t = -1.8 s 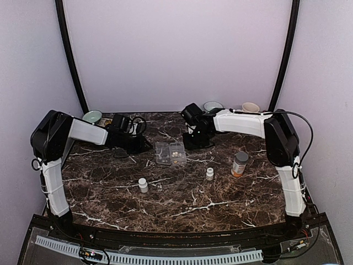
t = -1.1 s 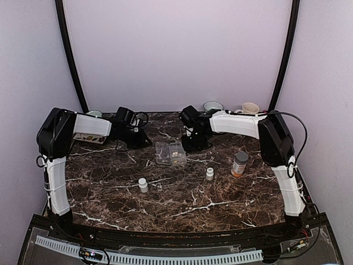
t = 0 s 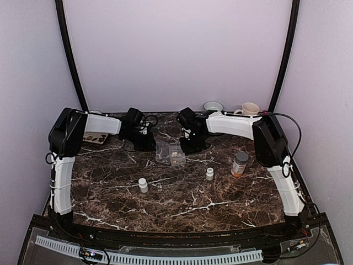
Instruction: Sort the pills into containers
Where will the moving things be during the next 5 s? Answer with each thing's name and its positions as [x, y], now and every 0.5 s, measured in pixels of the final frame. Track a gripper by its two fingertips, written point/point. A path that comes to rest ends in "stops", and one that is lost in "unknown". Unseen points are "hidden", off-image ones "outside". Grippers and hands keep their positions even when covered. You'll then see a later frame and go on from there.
robot's left gripper: [156, 149]/[158, 149] [156, 150]/[158, 149] [158, 146]/[160, 146] [163, 143]/[165, 142] [168, 139]/[171, 139] [172, 141]/[175, 140] [173, 141]/[175, 141] [174, 144]/[177, 143] [175, 145]/[177, 144] stops
robot's right gripper: [186, 154]/[190, 153] [185, 154]/[190, 153] [184, 154]/[189, 154] [183, 155]/[187, 154] [182, 155]/[186, 155] [182, 154]/[185, 154] [186, 155]/[190, 155] [186, 152]/[192, 152] [183, 148]/[189, 149] [183, 147]/[190, 150] [180, 147]/[187, 151]

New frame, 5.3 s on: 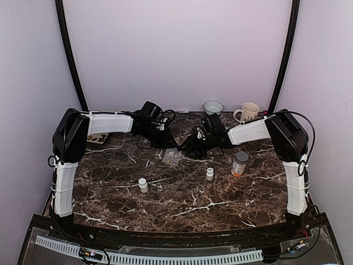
robot's left gripper: [175, 147]/[177, 146] [175, 147]/[176, 147] [174, 147]/[176, 146] [174, 146]/[175, 146] [174, 146]/[175, 146] [174, 146]/[174, 146] [173, 147]/[173, 147] [173, 148]/[173, 147] [173, 149]/[173, 149] [173, 150]/[173, 150] [174, 153]/[174, 153]
robot's right gripper: [179, 149]/[185, 154] [179, 146]/[184, 152] [178, 140]/[182, 148] [177, 139]/[181, 147] [177, 142]/[181, 150] [176, 144]/[181, 153] [174, 141]/[178, 150] [175, 143]/[179, 152] [176, 144]/[180, 153] [177, 143]/[181, 151] [179, 146]/[183, 154]

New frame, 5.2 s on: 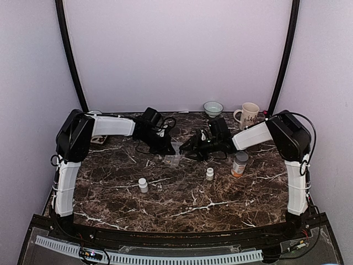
robot's right gripper: [181, 148]/[186, 155] [180, 138]/[186, 144] [180, 143]/[185, 145] [178, 146]/[185, 147] [181, 152]/[188, 152] [180, 153]/[187, 154] [178, 153]/[185, 155] [177, 153]/[183, 156] stops

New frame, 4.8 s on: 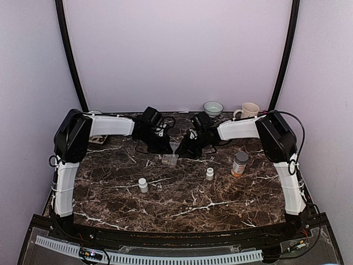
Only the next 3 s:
robot's left gripper: [171, 153]/[172, 153] [165, 146]/[169, 146] [160, 152]/[165, 151] [162, 155]/[167, 154] [163, 155]/[168, 154] [163, 153]/[169, 152] [155, 140]/[164, 139]
robot's right gripper: [176, 153]/[181, 157] [176, 153]/[181, 157] [176, 153]/[181, 157] [175, 153]/[181, 157] [174, 153]/[179, 156] [179, 150]/[186, 154] [194, 136]/[204, 138]

